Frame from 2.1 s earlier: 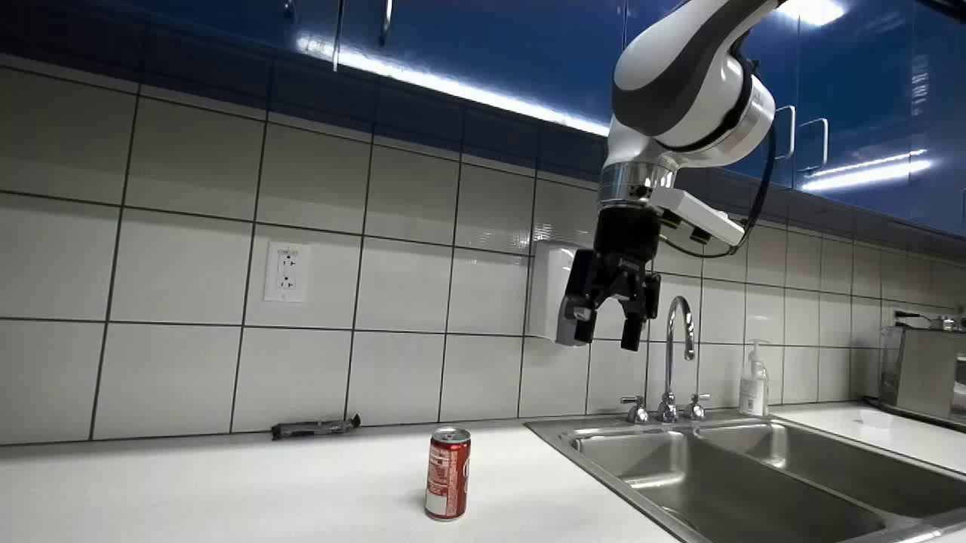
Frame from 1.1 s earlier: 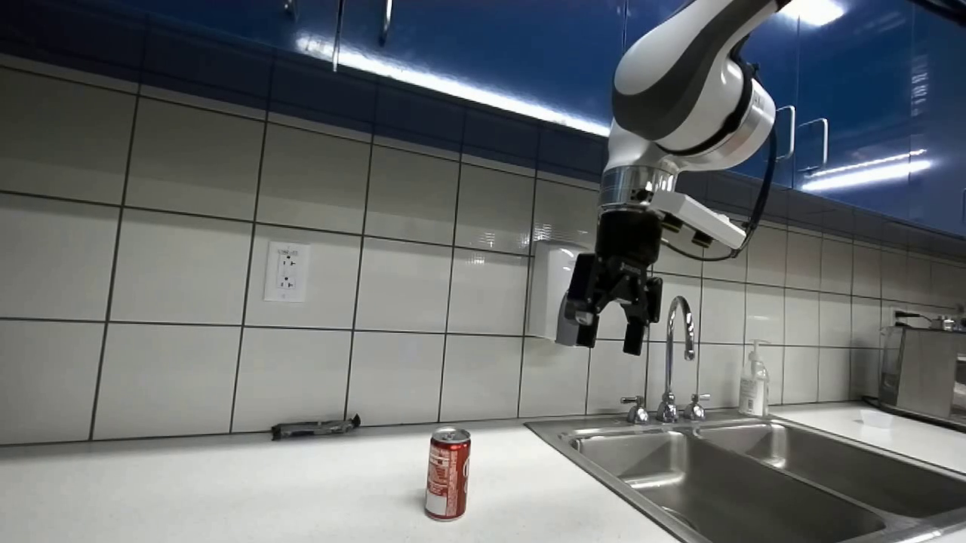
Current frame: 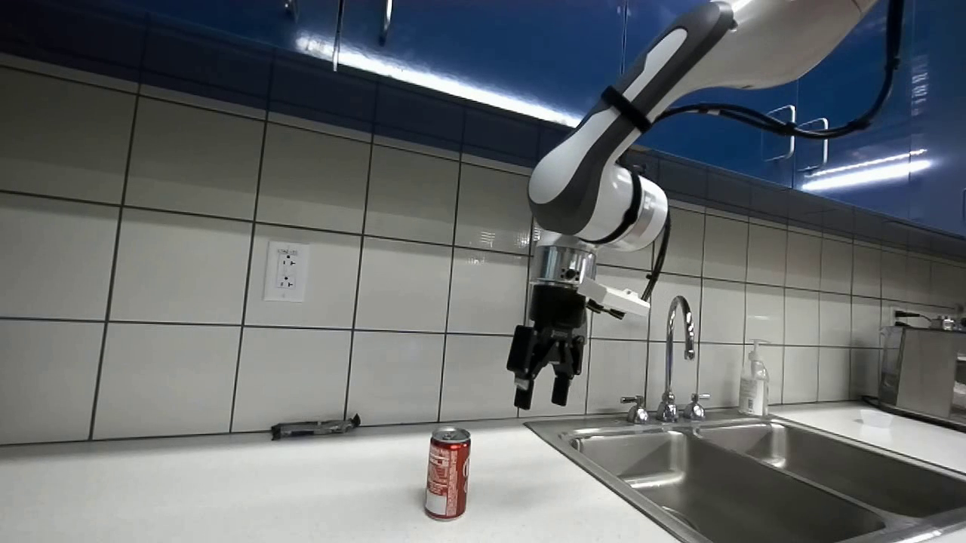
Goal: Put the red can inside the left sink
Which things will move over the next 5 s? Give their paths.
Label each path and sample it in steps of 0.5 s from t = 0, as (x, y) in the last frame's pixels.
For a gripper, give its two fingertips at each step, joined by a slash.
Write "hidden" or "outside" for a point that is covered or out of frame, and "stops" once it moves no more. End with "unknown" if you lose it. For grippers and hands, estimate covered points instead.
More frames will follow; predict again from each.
red soda can: (447, 474) (447, 474) (447, 474) (447, 474) (447, 474) (447, 474) (447, 474) (444, 475) (452, 453) (509, 428) (593, 428)
gripper: (555, 403)/(525, 408) (526, 401)/(493, 410) (500, 409)/(460, 416) (471, 415)/(428, 421) (468, 433)/(424, 442) (469, 447)/(425, 457) (469, 461)/(428, 472) (462, 468)/(432, 476) (466, 445)/(437, 452) (523, 421)/(495, 426) (610, 423)/(583, 427)

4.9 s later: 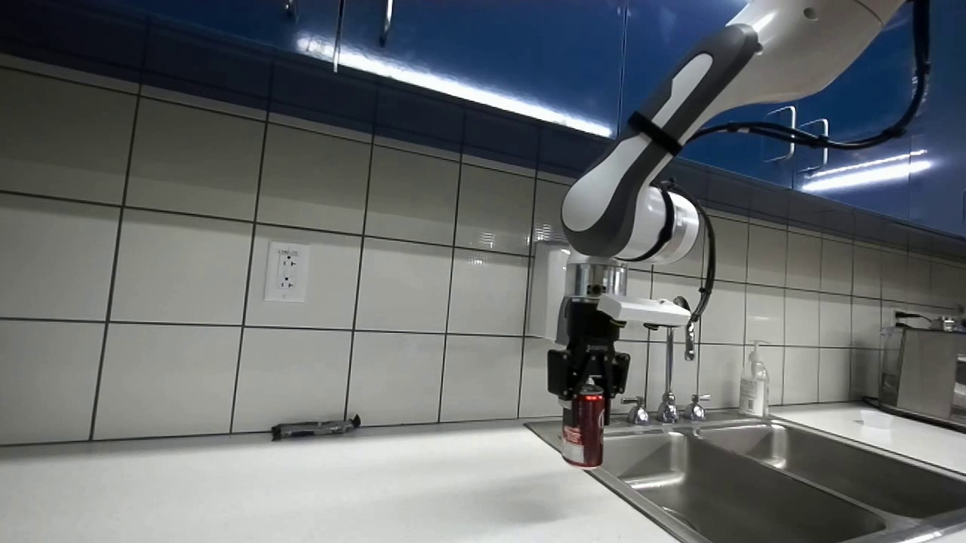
red soda can: (583, 427) (663, 433) (727, 441) (752, 461) (730, 496) (716, 527) (722, 532) (730, 533) (734, 538) stops
gripper: (598, 421)/(571, 426) (682, 430)/(654, 432) (748, 436)/(720, 437) (769, 457)/(745, 460) (745, 488)/(724, 493) (727, 527)/(705, 532) (735, 529)/(714, 534) (743, 529)/(721, 534) (743, 535)/(722, 540) outside (750, 541)/outside

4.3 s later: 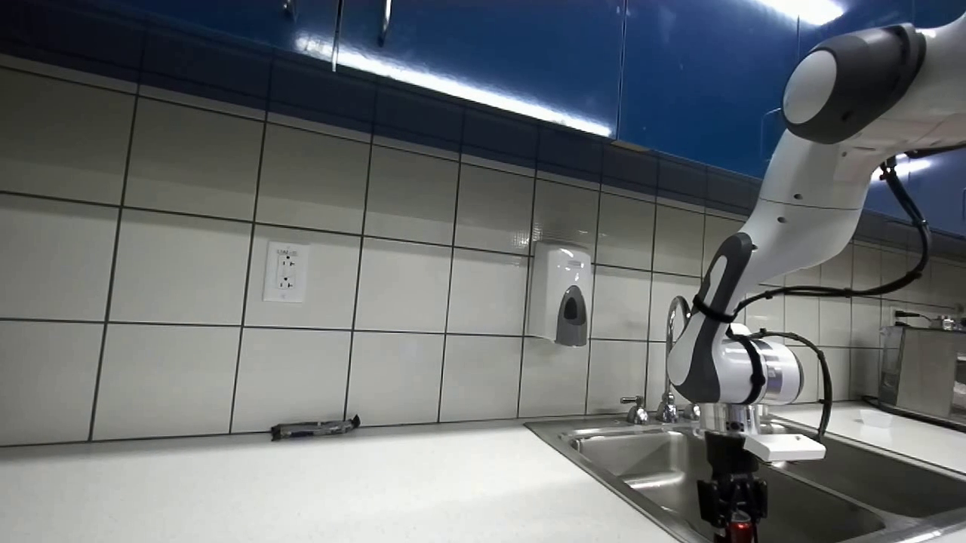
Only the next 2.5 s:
gripper: outside outside (743, 536)/outside (734, 471)/(708, 479) (706, 405)/(687, 412) (671, 412)/(653, 420)

